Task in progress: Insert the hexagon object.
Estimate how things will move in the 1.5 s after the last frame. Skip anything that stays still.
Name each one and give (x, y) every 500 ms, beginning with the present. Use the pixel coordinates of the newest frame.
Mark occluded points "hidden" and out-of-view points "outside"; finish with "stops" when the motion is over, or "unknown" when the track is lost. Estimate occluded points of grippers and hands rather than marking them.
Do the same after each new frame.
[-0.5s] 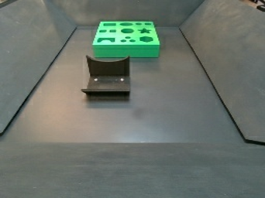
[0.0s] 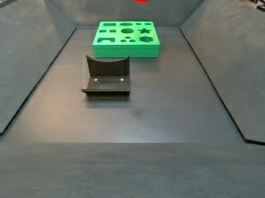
red hexagon peg: (142, 0) (144, 5) (145, 19) (145, 24)

